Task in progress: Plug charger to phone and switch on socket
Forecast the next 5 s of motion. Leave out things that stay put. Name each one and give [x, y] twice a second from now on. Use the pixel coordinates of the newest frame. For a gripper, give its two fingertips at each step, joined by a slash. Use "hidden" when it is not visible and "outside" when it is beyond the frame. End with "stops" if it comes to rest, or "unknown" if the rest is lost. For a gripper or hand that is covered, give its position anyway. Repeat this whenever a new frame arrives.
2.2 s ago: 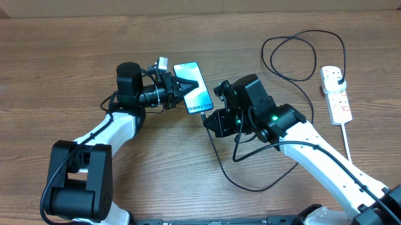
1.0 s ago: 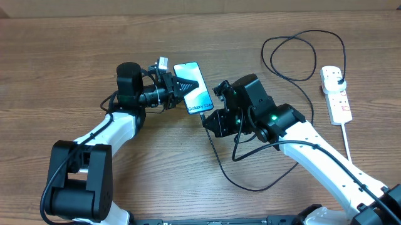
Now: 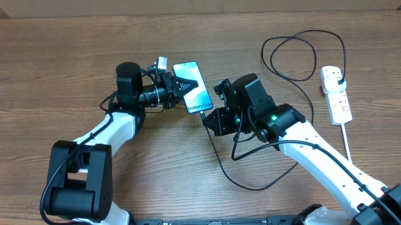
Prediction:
blue-screen Galaxy smartphone: [192, 88] [195, 88] [198, 91] [202, 95] [202, 101] [200, 107] [200, 101] [197, 104] [195, 106] [194, 108] [194, 110]
robot's left gripper: [196, 84]/[196, 84] [198, 85]/[199, 85] [201, 86]/[201, 85] [204, 92]/[205, 91] [205, 95]/[205, 95] [199, 110]/[200, 109] [202, 96]/[202, 96] [202, 100]/[202, 100] [195, 102]/[196, 101] [190, 104]/[196, 102] [182, 112]/[193, 108]
robot's right gripper: [206, 122]/[206, 122] [207, 122]/[207, 122] [208, 122]/[208, 122] [210, 130]/[214, 130] [211, 138]/[235, 129] [217, 139]/[242, 128] [218, 138]/[244, 127] [220, 141]/[247, 129] stops

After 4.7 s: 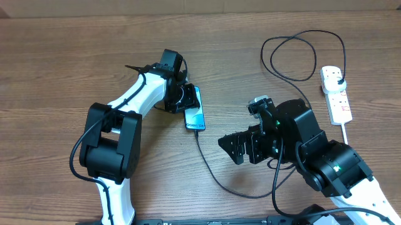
robot's left gripper: [187, 107]/[198, 104] [178, 113]/[191, 109] [163, 114]/[180, 108] [156, 96]/[184, 88] [137, 90]/[172, 88] [129, 107]/[166, 108] [140, 120]/[174, 127] [145, 120]/[177, 126] [154, 117]/[184, 127] [156, 112]/[185, 125] [156, 112]/[185, 125]
robot's right gripper: [222, 142]/[248, 131] [222, 142]/[248, 131] [224, 140]/[251, 129] [232, 135]/[260, 128] [244, 133]/[273, 127] [245, 136]/[274, 130] [262, 129]/[296, 130] [281, 106]/[317, 115] [330, 89]/[360, 108] [348, 82]/[363, 94] [363, 85]/[363, 85]

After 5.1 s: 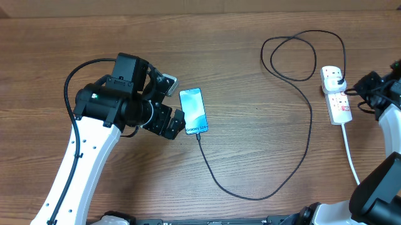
robot's right gripper: [366, 85]/[366, 85] [354, 88]/[354, 88] [350, 90]/[350, 90] [350, 90]/[350, 90] [349, 90]/[349, 90] [346, 93]/[346, 93] [344, 92]/[344, 92] [342, 95]/[342, 95] [335, 97]/[335, 97] [358, 87]/[358, 87] [355, 87]/[355, 87]

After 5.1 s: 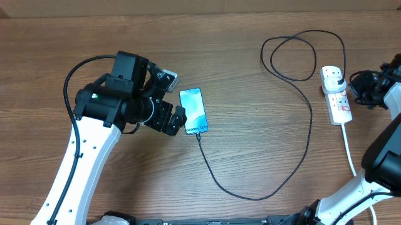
robot's right gripper: [353, 88]/[353, 88] [348, 88]/[348, 88] [346, 91]/[346, 91] [344, 93]/[344, 93] [343, 93]/[343, 93] [343, 93]/[343, 93] [341, 95]/[341, 95] [348, 106]/[348, 106] [331, 79]/[331, 79] [257, 114]/[290, 107] [257, 118]/[290, 112]

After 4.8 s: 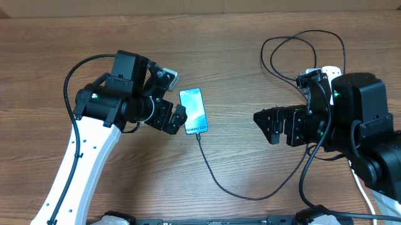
robot's left gripper: [158, 106]/[186, 118] [158, 106]/[186, 118] [158, 106]/[186, 118] [140, 106]/[174, 122] [104, 130]/[147, 146] [107, 127]/[148, 142] [109, 130]/[146, 138] [99, 127]/[132, 127] [107, 134]/[133, 129] stops

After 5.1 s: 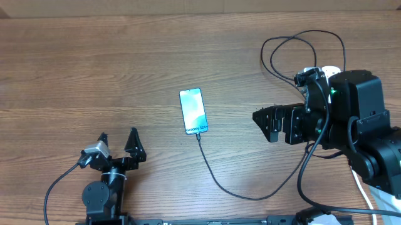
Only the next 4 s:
robot's right gripper: [256, 117]/[289, 111] [255, 110]/[289, 101] [258, 128]/[287, 117] [270, 137]/[299, 125] [271, 134]/[301, 121] [270, 136]/[299, 124] stops

